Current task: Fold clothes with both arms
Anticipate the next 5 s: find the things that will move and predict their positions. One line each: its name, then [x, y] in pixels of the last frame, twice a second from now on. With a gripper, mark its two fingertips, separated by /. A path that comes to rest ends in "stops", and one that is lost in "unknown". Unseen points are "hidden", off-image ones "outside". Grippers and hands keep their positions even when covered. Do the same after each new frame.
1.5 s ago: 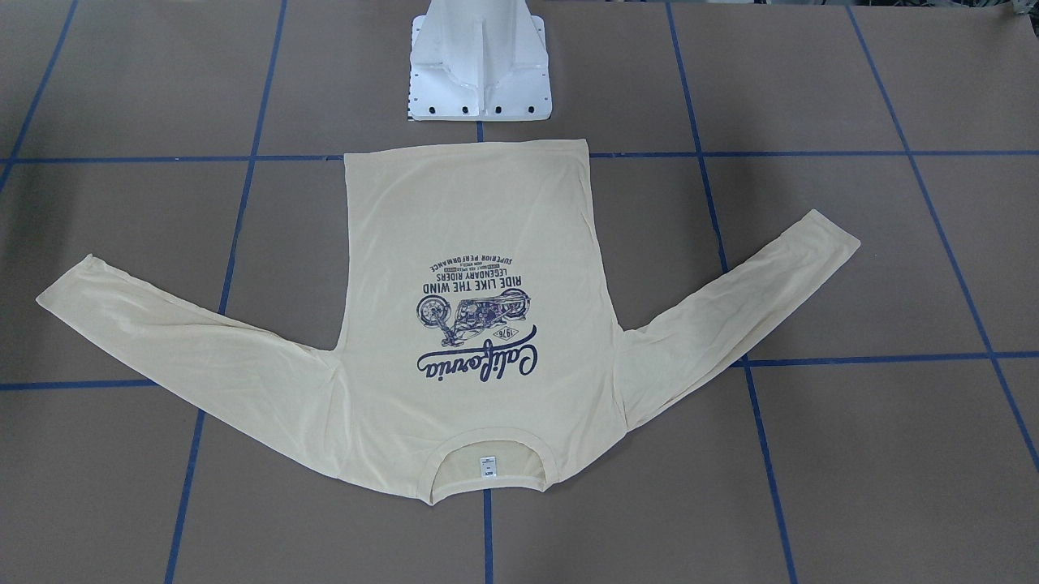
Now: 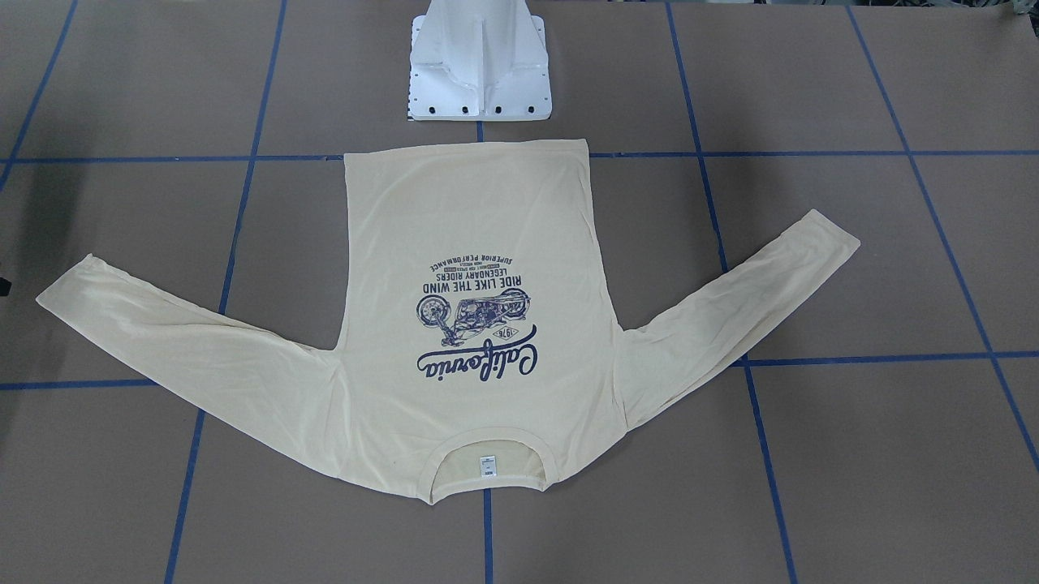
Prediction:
cream long-sleeve shirt: [459, 326] [459, 326] [459, 326] [459, 326] [459, 326] [459, 326] [467, 327] [476, 328] [490, 325] [505, 321] [518, 318]
robot's right gripper: [4, 291]/outside [31, 296]/outside [51, 293]/outside [60, 292]/[10, 295] [59, 294]/[28, 295] [49, 295]/[48, 295] [76, 289]/[76, 290] [192, 331]/[192, 331] [393, 365]/[392, 365] [519, 371]/[518, 371] [602, 372]/[602, 372]

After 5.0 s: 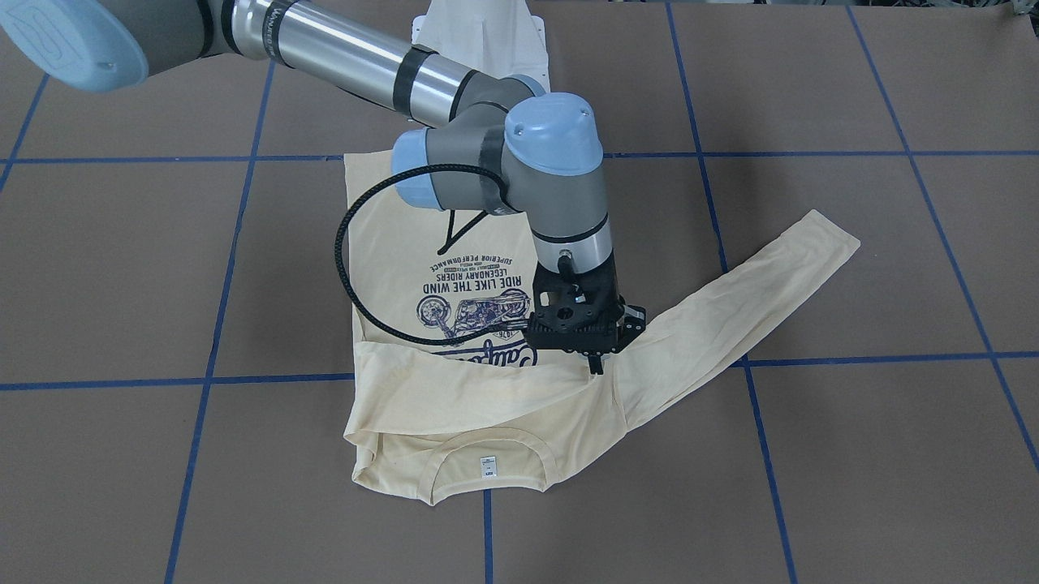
robot's left gripper: outside outside outside [983, 267]/[927, 252] [935, 273]/[884, 262] [903, 265]/[858, 253] [876, 258]/[840, 246] [870, 251]/[839, 241] [864, 249]/[836, 240] [850, 245]/[842, 243] [816, 212]/[816, 212]
robot's right gripper: [596, 371]/[596, 371] [636, 370]/[631, 370] [673, 366]/[634, 365] [646, 322]/[580, 321] [568, 319]/[506, 317] [551, 323]/[490, 320] [514, 306]/[455, 306] [496, 300]/[437, 299] [487, 302]/[429, 300] [484, 303]/[427, 301] [411, 304]/[355, 300]

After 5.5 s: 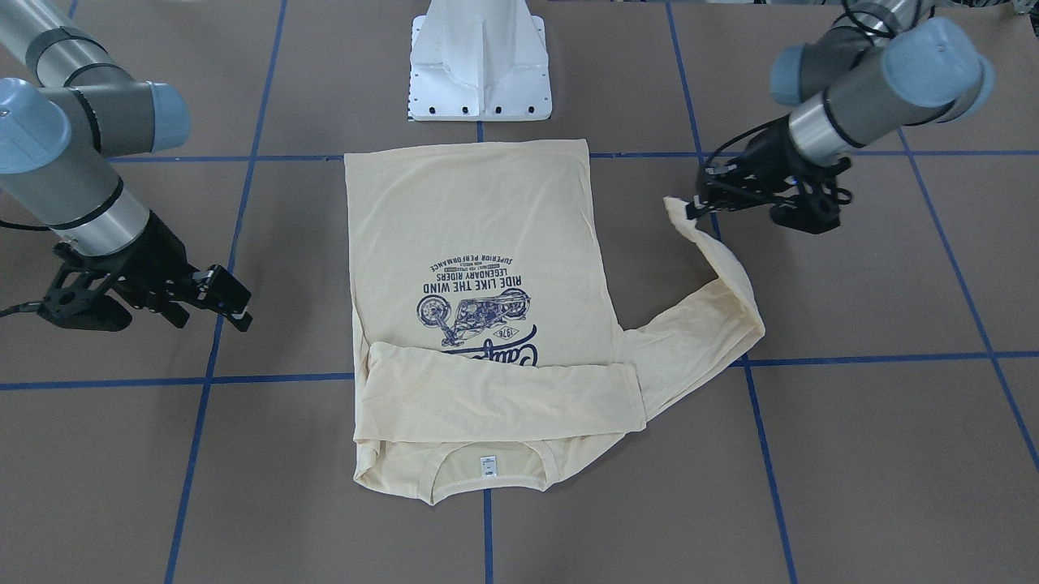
cream long-sleeve shirt: [505, 320] [496, 320] [487, 321] stops
robot's left gripper: [693, 215]/[693, 215] [531, 272]/[531, 272] [448, 307]/[447, 307] [407, 348]/[407, 348] [364, 359]/[364, 359] [360, 364]/[356, 365] [376, 353]/[345, 360] [467, 301]/[440, 303] [591, 290]/[566, 288] [609, 293]/[583, 291] [609, 293]/[584, 291]
robot's right gripper: [252, 326]/[194, 323] [158, 334]/[98, 329] [82, 334]/[18, 330] [71, 332]/[6, 328] [76, 329]/[11, 325] [78, 328]/[13, 325] [85, 322]/[21, 318] [228, 261]/[180, 254] [361, 187]/[321, 179] [378, 165]/[343, 152] [370, 162]/[336, 148]

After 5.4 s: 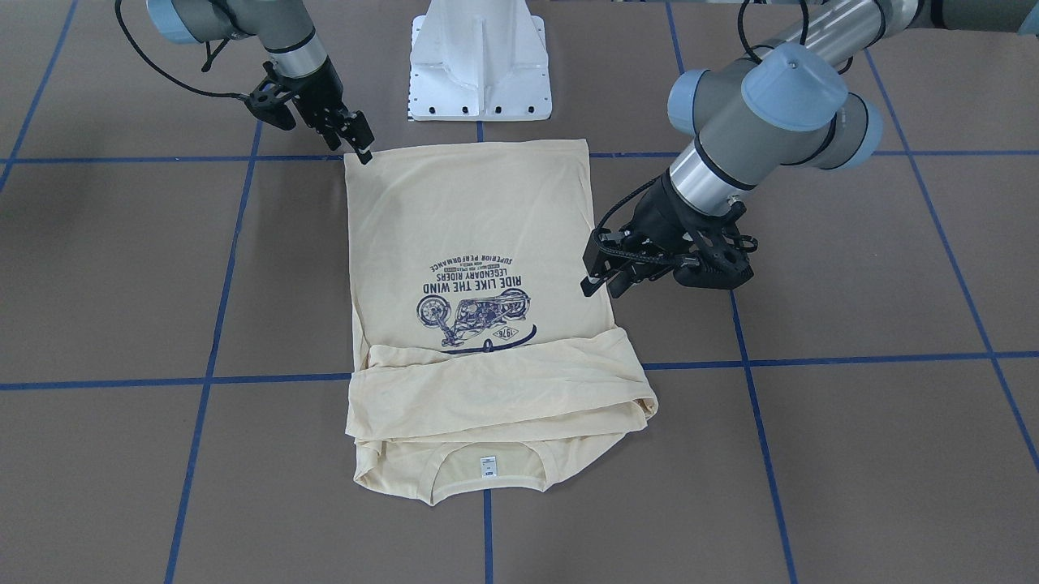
robot's left gripper: [610, 294]/[584, 292] [611, 295]/[585, 294] [612, 296]/[586, 294] [611, 293]/[585, 292] [613, 247]/[589, 247] [605, 186]/[583, 187] [599, 161]/[567, 164] [599, 145]/[568, 152] [595, 138]/[568, 147] [588, 132]/[565, 141] [584, 131]/[565, 138]
robot's right gripper: [367, 163]/[338, 150] [366, 163]/[339, 151] [359, 161]/[349, 157] [352, 152]/[351, 152] [350, 134]/[349, 134] [345, 129]/[345, 129] stops

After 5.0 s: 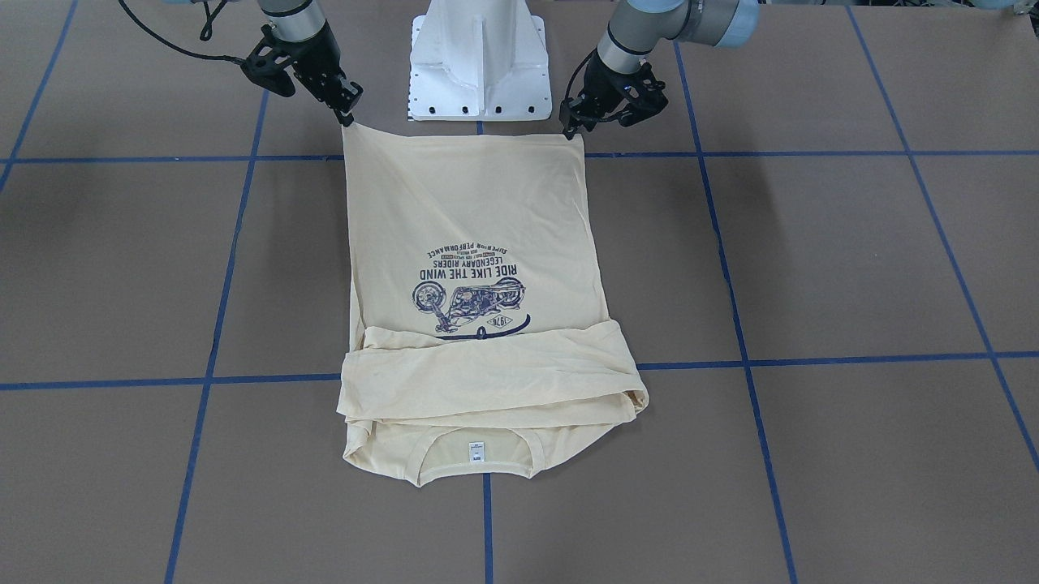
cream long-sleeve shirt: [479, 308] [479, 308] [479, 307] [478, 296] [476, 285] [476, 283] [477, 302] [479, 328] [481, 344] [483, 349] [484, 354]
robot's left gripper: [584, 131]/[565, 139] [579, 134]/[570, 138] [575, 136]/[574, 136] [571, 124]/[571, 124] [578, 97]/[577, 97] [585, 99]/[584, 99] [604, 157]/[603, 157] [625, 209]/[625, 209] [635, 285]/[635, 285] [652, 352]/[652, 352] [651, 391]/[651, 391]
robot's right gripper: [349, 125]/[348, 125] [350, 124]/[349, 124] [349, 123]/[348, 123] [351, 120]/[350, 120] [359, 96]/[358, 95] [337, 104]/[336, 104] [339, 152]/[338, 151] [304, 210]/[303, 210] [314, 301]/[314, 301] [328, 359]/[327, 359] [337, 403]/[336, 403]

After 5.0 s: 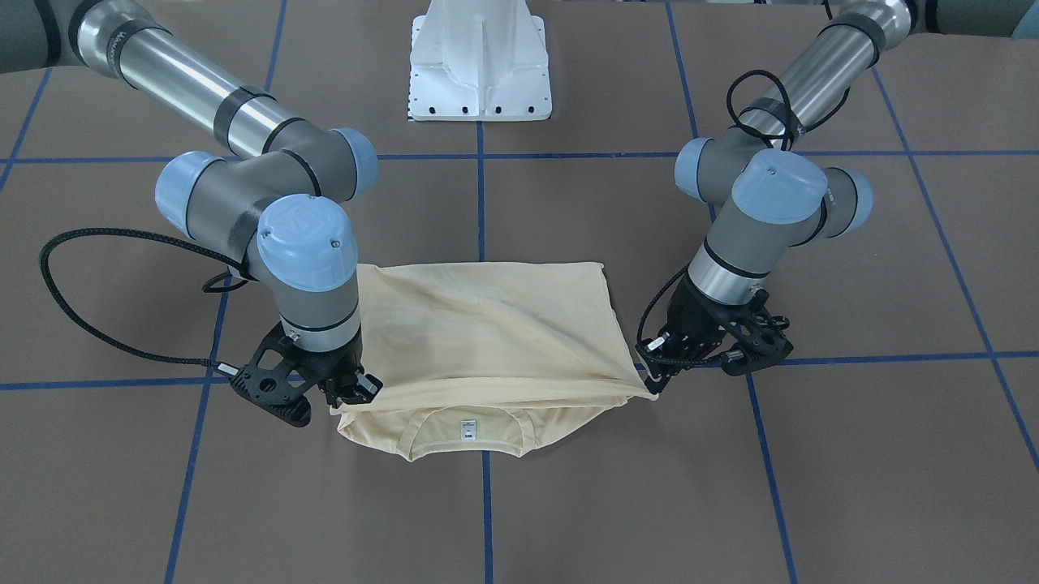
robot's left gripper: [652, 388]/[651, 388] [650, 407]/[649, 408] [649, 409]/[646, 410] [654, 408]/[645, 410] [681, 423]/[672, 425] [712, 436]/[703, 438] [725, 439]/[715, 441] [730, 439]/[720, 441] stops
robot's right gripper: [336, 400]/[335, 399] [335, 421]/[334, 421] [340, 426]/[336, 423] [356, 441]/[321, 421] [336, 392]/[305, 369] [348, 315]/[323, 291] [355, 287]/[330, 265] [364, 279]/[340, 259] [354, 272]/[354, 272] [355, 269]/[355, 269] [347, 282]/[335, 271]

